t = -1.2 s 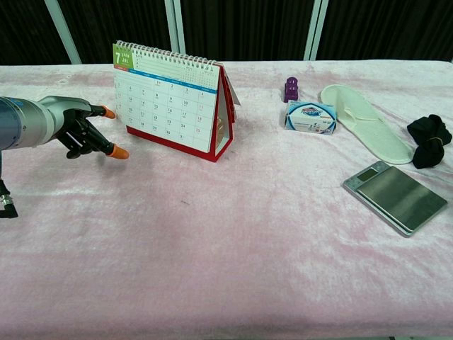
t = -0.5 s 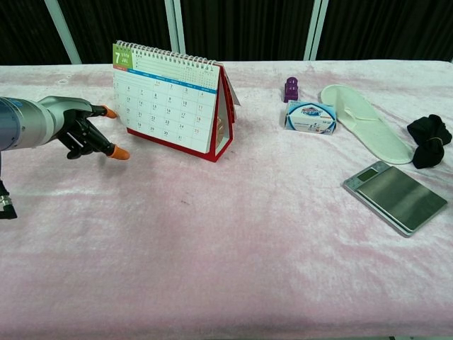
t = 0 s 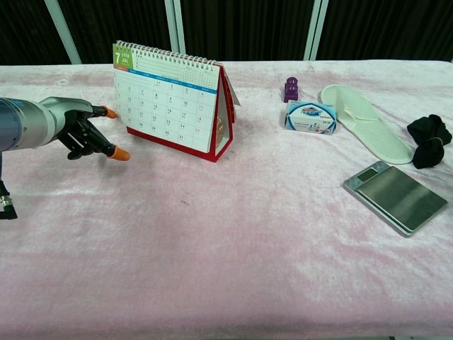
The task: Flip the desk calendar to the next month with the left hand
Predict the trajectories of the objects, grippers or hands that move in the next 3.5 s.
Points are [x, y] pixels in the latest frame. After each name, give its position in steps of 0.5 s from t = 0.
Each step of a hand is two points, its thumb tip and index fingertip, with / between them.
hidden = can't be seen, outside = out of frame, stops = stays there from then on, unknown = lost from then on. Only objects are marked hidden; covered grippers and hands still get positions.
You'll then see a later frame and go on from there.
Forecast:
July calendar page: [164, 97] [163, 98] [156, 76] [168, 31] [177, 24] [186, 33] [183, 69] [185, 71]
left robot hand: [130, 157]/[117, 116] [138, 161]/[126, 118] [154, 149]/[149, 105] [165, 98]/[172, 51] [168, 81]/[191, 10] [166, 88]/[196, 17] [166, 93]/[195, 30] [171, 78]/[196, 9]

